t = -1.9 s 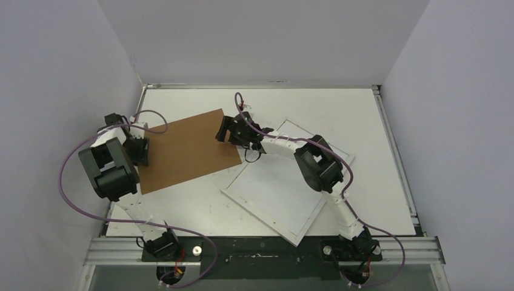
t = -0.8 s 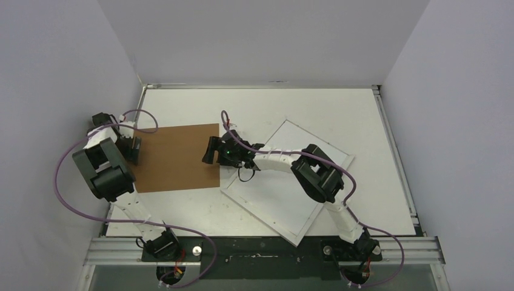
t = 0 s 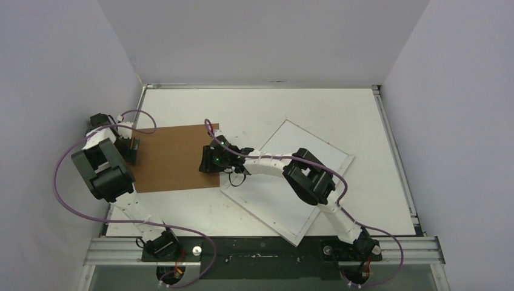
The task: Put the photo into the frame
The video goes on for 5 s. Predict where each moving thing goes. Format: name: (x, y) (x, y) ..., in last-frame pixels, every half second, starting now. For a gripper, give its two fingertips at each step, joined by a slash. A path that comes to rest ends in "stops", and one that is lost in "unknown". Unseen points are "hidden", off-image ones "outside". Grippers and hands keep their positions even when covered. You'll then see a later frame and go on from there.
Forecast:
robot's left gripper: (119, 163)/(134, 164) (118, 162)/(138, 163) (127, 163)/(145, 162) (128, 163)/(145, 161) (126, 163)/(144, 161) (126, 163)/(144, 161) (125, 164)/(143, 161) (123, 162)/(143, 160) (124, 162)/(143, 160) (128, 161)/(144, 159) (128, 146)/(143, 146)
robot's right gripper: (200, 169)/(206, 168) (211, 168)/(214, 167) (212, 168)/(214, 168) (208, 169)/(210, 169) (203, 173)/(205, 173) (224, 147)/(228, 148) (221, 160)/(227, 160) (218, 163)/(224, 163) stops

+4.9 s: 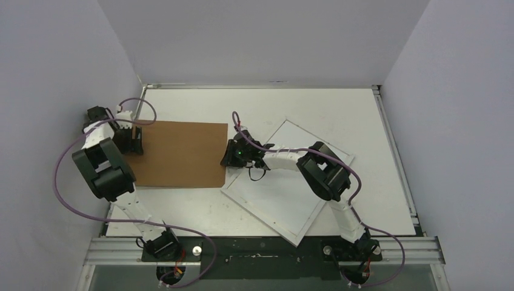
brown backing board: (177, 154) (176, 138) (179, 128) (177, 120) (174, 111) (179, 106) (193, 106) (209, 90) (220, 71) (223, 70) (238, 80)
robot's left gripper: (128, 152)/(144, 152) (127, 120)/(142, 121) (140, 102)/(150, 102) (162, 109)/(169, 108) (165, 105)/(166, 105) (159, 100)/(161, 101) (170, 112)/(171, 113) (171, 90)/(172, 91) (172, 90)/(173, 91) (171, 86)/(172, 87) (153, 73)/(172, 83)
robot's right gripper: (221, 165)/(225, 165) (220, 164)/(224, 165) (219, 163)/(223, 164) (219, 162)/(223, 164) (217, 157)/(226, 160) (247, 95)/(257, 76) (246, 101)/(254, 75) (282, 102)/(289, 90) (284, 90)/(282, 85) (276, 89)/(274, 87) (296, 82)/(295, 82)

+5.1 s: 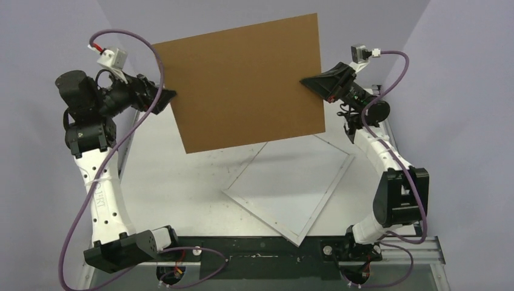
brown backing board: (244, 84) (286, 60) (309, 65) (316, 68) (323, 71) (320, 72) (318, 73) (314, 79) (312, 86) (310, 88) (308, 88)
white picture frame: (288, 178) (288, 178) (288, 178) (288, 178) (288, 178) (282, 178) (276, 177) (267, 175) stops
robot's left gripper: (154, 82)/(175, 90) (162, 114)/(184, 125) (213, 158)/(225, 176) (222, 170)/(233, 186) (223, 176)/(232, 190) (225, 178)/(231, 188) (219, 172)/(222, 176) (200, 150)/(203, 154) (203, 128)/(208, 133) (198, 151)/(205, 159) (198, 158)/(205, 163)
robot's right gripper: (301, 79)/(301, 79) (320, 56)/(322, 57) (333, 61)/(334, 62) (343, 62)/(345, 63) (346, 68)/(348, 69) (345, 68)/(347, 69) (344, 69)/(346, 70) (340, 74)/(342, 74) (340, 84)/(342, 85) (339, 84)/(341, 85) (337, 82)/(338, 83)

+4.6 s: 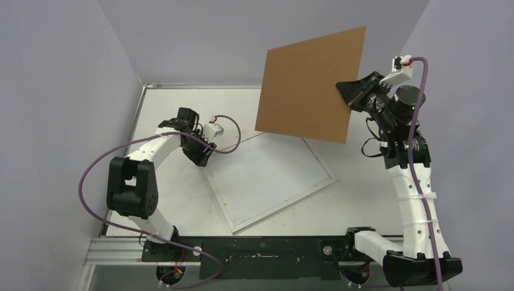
brown backing board: (309, 88) (308, 88) (306, 89) (304, 89) (304, 89) (298, 94) (288, 114) (279, 134) (270, 146) (265, 149) (262, 149)
white picture frame: (264, 174) (264, 174) (264, 174) (264, 174) (264, 174) (258, 169) (255, 167) stops
robot's left gripper: (198, 157)/(205, 164) (199, 158)/(207, 163) (199, 159)/(209, 163) (198, 163)/(209, 165) (201, 166)/(209, 167) (198, 150)/(203, 151) (196, 133)/(209, 135) (179, 128)/(192, 129) (179, 152)/(190, 153) (181, 157)/(191, 157) (184, 158)/(194, 159)
robot's right gripper: (339, 83)/(341, 84) (336, 82)/(338, 83) (335, 83)/(337, 84) (334, 84)/(336, 85) (334, 84)/(336, 85) (331, 88)/(332, 88) (321, 106)/(322, 107) (312, 124)/(313, 125) (300, 128)/(301, 130) (295, 130)/(296, 131) (290, 131)/(291, 132)

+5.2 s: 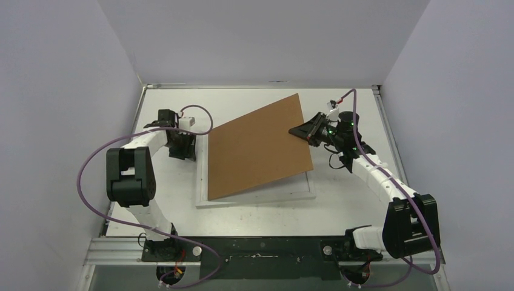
robot's right gripper: (290, 130)/(291, 131) (290, 133)/(290, 134) (288, 134)/(289, 135) (287, 134)/(288, 135) (285, 135)/(286, 136) (285, 135)/(286, 136) (286, 139)/(287, 139) (286, 139)/(287, 139) (287, 140)/(288, 141) (286, 135)/(287, 136) (287, 141)/(288, 141)

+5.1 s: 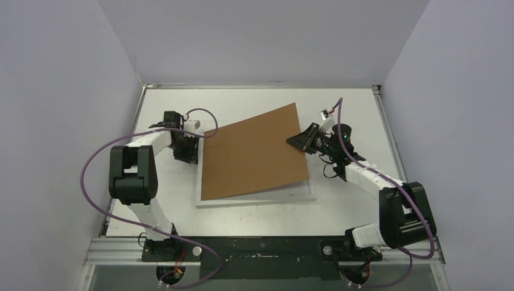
brown backing board: (255, 154) (256, 159) (257, 162) stops
robot's right gripper: (287, 140)/(288, 141) (287, 149)/(295, 151) (288, 154)/(303, 155) (292, 155)/(310, 155) (296, 151)/(300, 151) (281, 158)/(282, 158) (278, 161)/(279, 161) (276, 158)/(279, 157) (297, 134)/(299, 134) (294, 141)/(295, 141) (293, 142)/(295, 142)

